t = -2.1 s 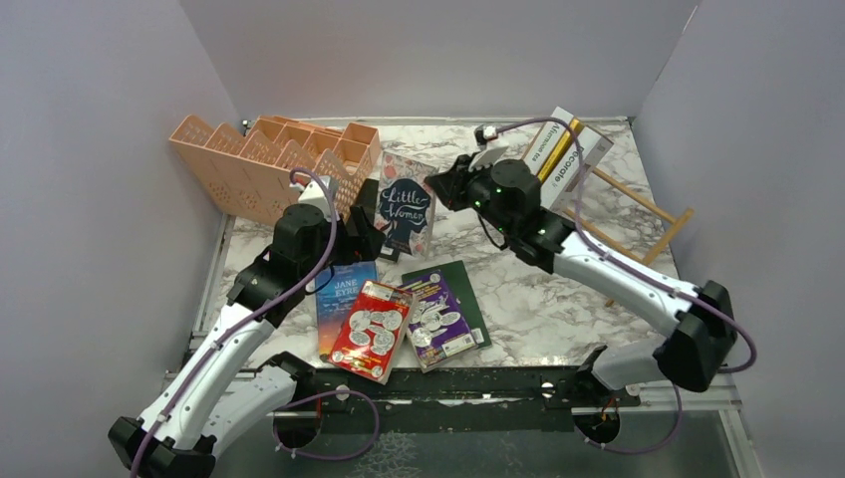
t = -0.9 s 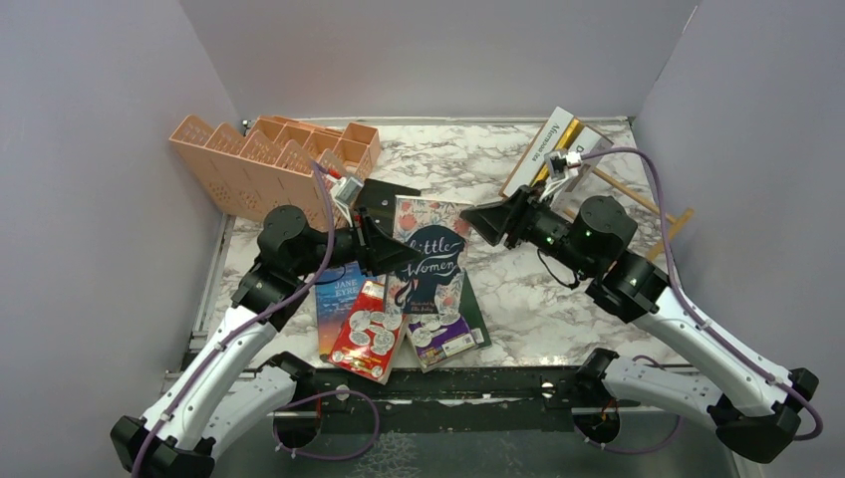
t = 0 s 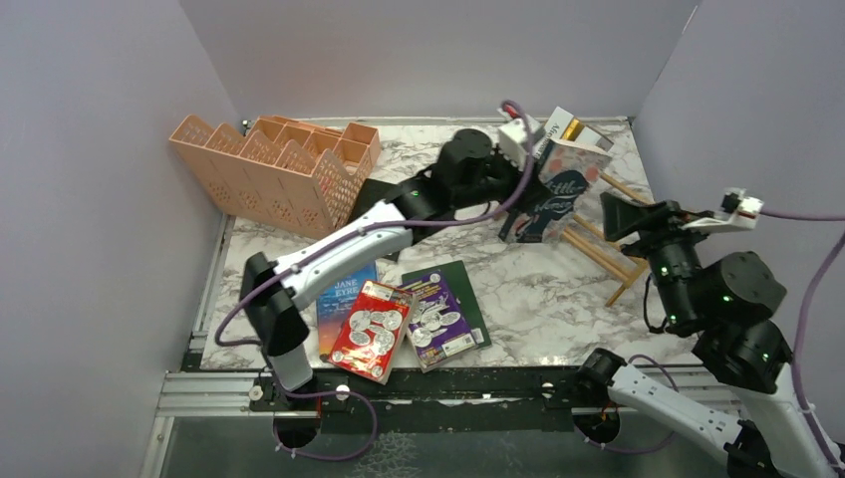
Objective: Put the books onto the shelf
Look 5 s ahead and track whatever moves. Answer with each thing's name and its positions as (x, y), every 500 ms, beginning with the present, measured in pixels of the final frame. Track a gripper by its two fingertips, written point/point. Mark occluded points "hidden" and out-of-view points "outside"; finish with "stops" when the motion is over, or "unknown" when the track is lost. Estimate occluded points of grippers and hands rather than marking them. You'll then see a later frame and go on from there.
Little Women book: (556, 193) (597, 175) (594, 183) stops
robot's left gripper: (542, 182)/(547, 187) (590, 174)/(596, 180) (585, 185)/(591, 189) (579, 175)/(592, 185) (576, 171)/(589, 180) (570, 155)/(596, 175) (444, 214)/(482, 229) (359, 279)/(398, 280) (346, 299)/(384, 294) (352, 299)/(388, 295) (365, 286)/(402, 283)
robot's right gripper: (606, 190)/(629, 197) (688, 211)/(706, 222) (675, 225)/(694, 236) (665, 228)/(686, 239) (660, 229)/(680, 240) (616, 222)/(641, 232) (521, 231)/(548, 233) (450, 287)/(470, 286) (413, 307)/(430, 307) (409, 301)/(409, 301) (438, 280)/(438, 280)

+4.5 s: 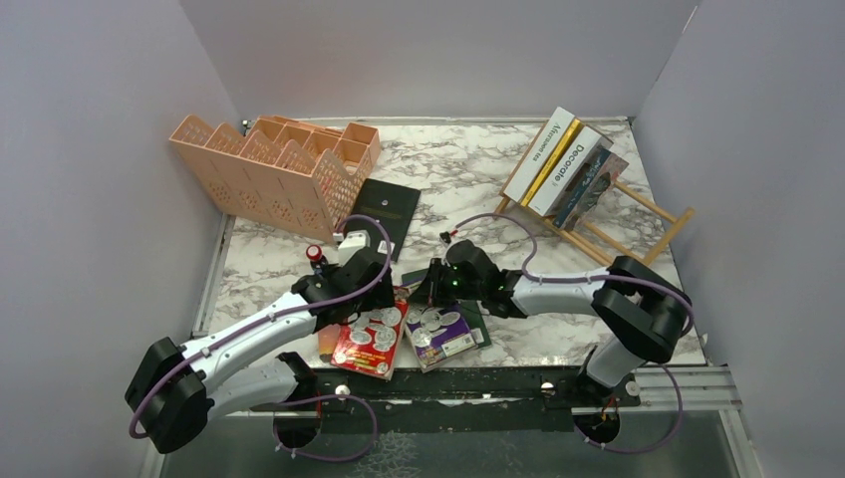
red paperback book: (371, 331) (376, 326) (383, 323) (406, 332) (415, 335) (419, 332) (426, 317) (444, 267) (462, 218) (470, 231) (443, 266)
robot's left gripper: (352, 298)/(389, 294) (368, 286)/(405, 284) (351, 296)/(389, 291) (392, 302)/(421, 298) (406, 301)/(432, 299) (406, 300)/(433, 299) (399, 287)/(432, 287) (397, 243)/(432, 240) (397, 230)/(431, 224) (390, 227)/(425, 217) (384, 235)/(416, 218)
robot's right gripper: (410, 299)/(410, 299) (443, 282)/(443, 282) (441, 295)/(458, 296) (439, 295)/(460, 297) (449, 308)/(473, 311) (458, 316)/(468, 319) (477, 307)/(477, 307) (486, 244)/(487, 244) (496, 204)/(496, 204) (477, 229)/(477, 228) (436, 276)/(436, 275)

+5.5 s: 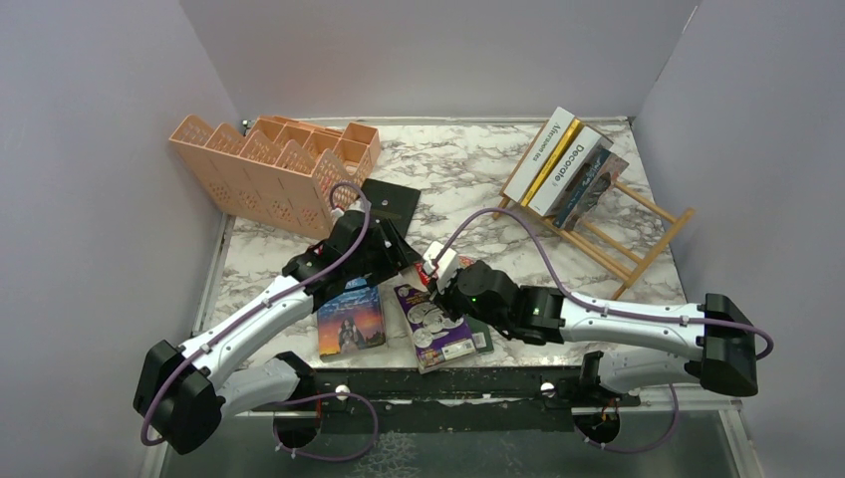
red paperback book: (446, 280) (433, 287) (428, 258) (423, 229) (417, 201) (403, 194) (464, 160) (577, 97) (666, 84) (639, 128) (613, 172)
robot's left gripper: (398, 269)/(419, 256) (409, 263)/(412, 262) (408, 239)/(411, 239) (407, 194)/(410, 195) (399, 204)/(401, 208) (405, 209)/(406, 213) (393, 195)/(414, 230) (385, 215)/(414, 233) (386, 234)/(414, 247) stops
robot's right gripper: (426, 292)/(426, 291) (414, 314)/(420, 303) (417, 279)/(442, 260) (433, 183)/(462, 185) (410, 179)/(431, 192) (417, 191)/(425, 200) (464, 167)/(469, 169) (556, 107)/(563, 108) (653, 123)/(660, 126) (608, 179)/(614, 181) (600, 193)/(605, 196)

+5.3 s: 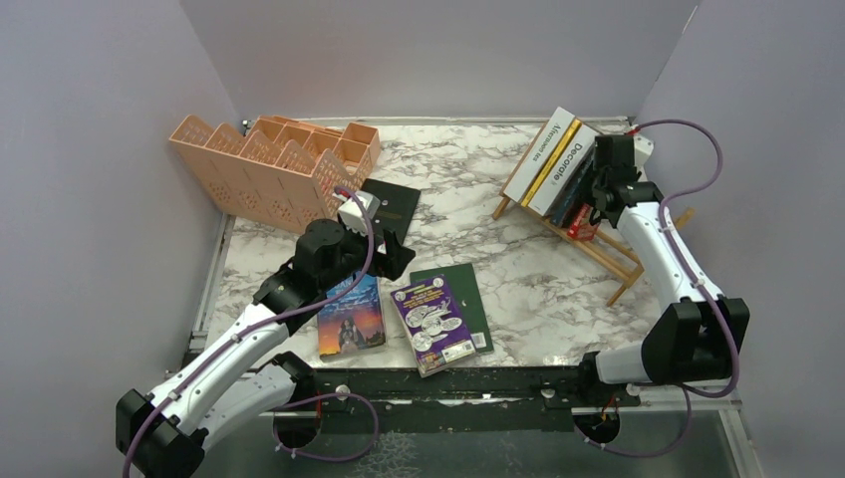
robot's left gripper: (386, 239)/(414, 251) (386, 241)/(415, 252) (386, 241)/(415, 252) (385, 250)/(414, 258) (335, 266)/(370, 258) (313, 286)/(350, 270) (313, 296)/(348, 278) (317, 309)/(347, 289) (319, 311)/(337, 296) stops
robot's right gripper: (586, 191)/(604, 201) (585, 194)/(593, 198) (578, 189)/(596, 199) (585, 173)/(607, 185) (538, 193)/(559, 196) (425, 274)/(446, 268) (374, 309)/(389, 305) (369, 311)/(382, 309) (370, 313)/(378, 313) (351, 307)/(364, 307) (362, 307)/(368, 308)

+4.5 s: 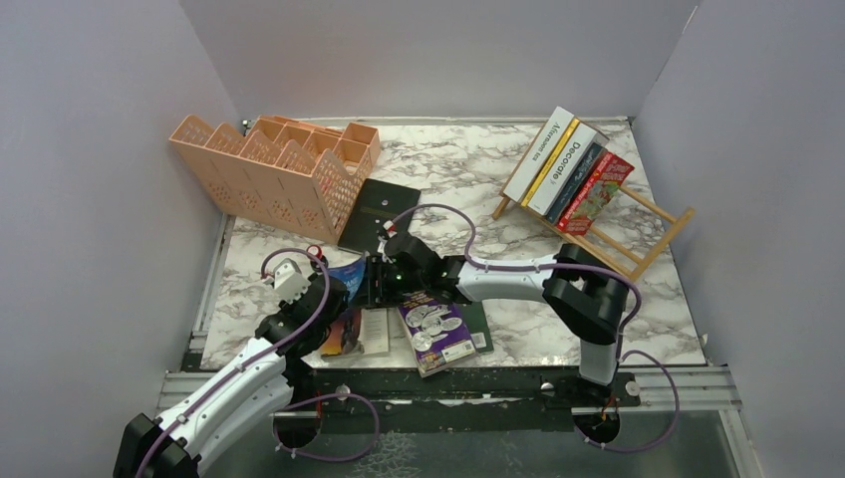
blue Jane Eyre book: (349, 309) (351, 306) (371, 292) (404, 239) (429, 225) (440, 232) (442, 239) (443, 239) (445, 239) (446, 246) (483, 231)
robot's left gripper: (322, 310)/(337, 297) (322, 309)/(340, 295) (332, 261)/(363, 246) (352, 239)/(386, 232) (398, 248)/(424, 243) (413, 248)/(434, 246) (424, 246)/(435, 245) (430, 248)/(435, 242) (428, 237)/(429, 236) (427, 239)/(430, 238) (462, 221)/(467, 222)
robot's right gripper: (351, 306)/(363, 307) (361, 307)/(368, 308) (382, 291)/(384, 291) (416, 243)/(417, 243) (436, 229)/(437, 229) (446, 236)/(447, 236) (450, 243)/(450, 243) (451, 241)/(451, 241) (460, 241)/(461, 241) (477, 225)/(496, 226) (544, 198)/(567, 197)

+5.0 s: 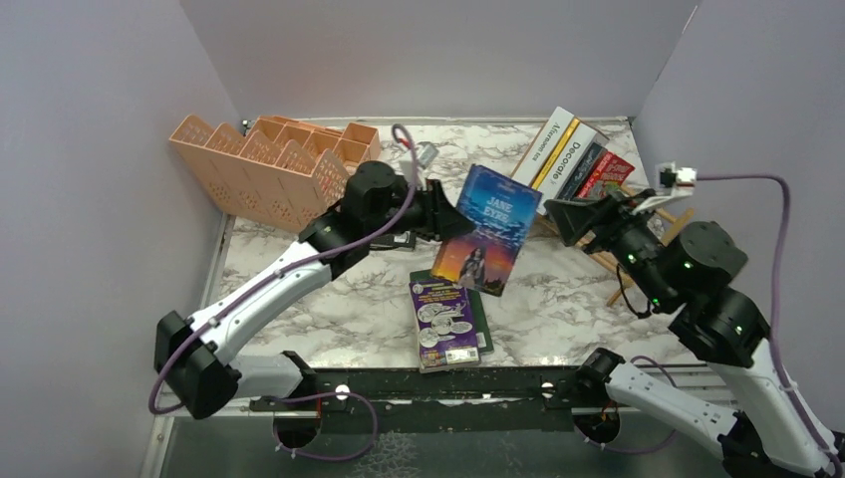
blue Jane Eyre book: (486, 230) (586, 211) (618, 201) (623, 199) (609, 193) stops
robot's left gripper: (467, 221)/(472, 222) (566, 200)/(572, 204) (606, 190)/(612, 195) (607, 183)/(615, 188) (594, 177)/(602, 180) (590, 182)/(597, 185) (581, 179)/(601, 188) (560, 164)/(585, 177) (436, 213)/(474, 220) (394, 287)/(429, 288) (403, 311)/(432, 307)
robot's right gripper: (548, 199)/(571, 197) (620, 222)/(638, 218) (631, 244)/(647, 240) (633, 252)/(648, 250) (633, 252)/(648, 251) (629, 252)/(646, 251) (622, 251)/(639, 252) (602, 246)/(622, 249) (518, 257)/(541, 259) (472, 299)/(494, 299) (461, 312)/(478, 312)

